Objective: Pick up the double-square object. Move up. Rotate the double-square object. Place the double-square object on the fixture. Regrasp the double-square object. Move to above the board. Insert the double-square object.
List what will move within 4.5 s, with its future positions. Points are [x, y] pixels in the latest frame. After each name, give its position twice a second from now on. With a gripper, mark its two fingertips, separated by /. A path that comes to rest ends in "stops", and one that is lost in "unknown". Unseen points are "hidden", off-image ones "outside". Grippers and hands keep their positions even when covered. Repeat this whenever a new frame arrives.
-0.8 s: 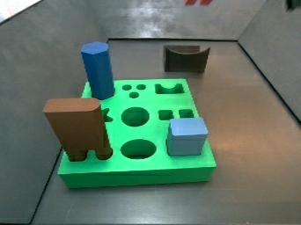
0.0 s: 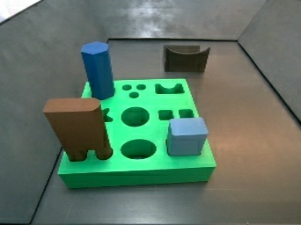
red double-square object: hidden [154, 5] [152, 12] [150, 16] [171, 27] [179, 41] [181, 55] [183, 69] [183, 77] [183, 85]
gripper: outside outside outside outside outside [210, 35]/[184, 36] [204, 51]/[179, 52] [197, 57]/[172, 58] [191, 67]/[168, 67] [195, 81]/[173, 82]

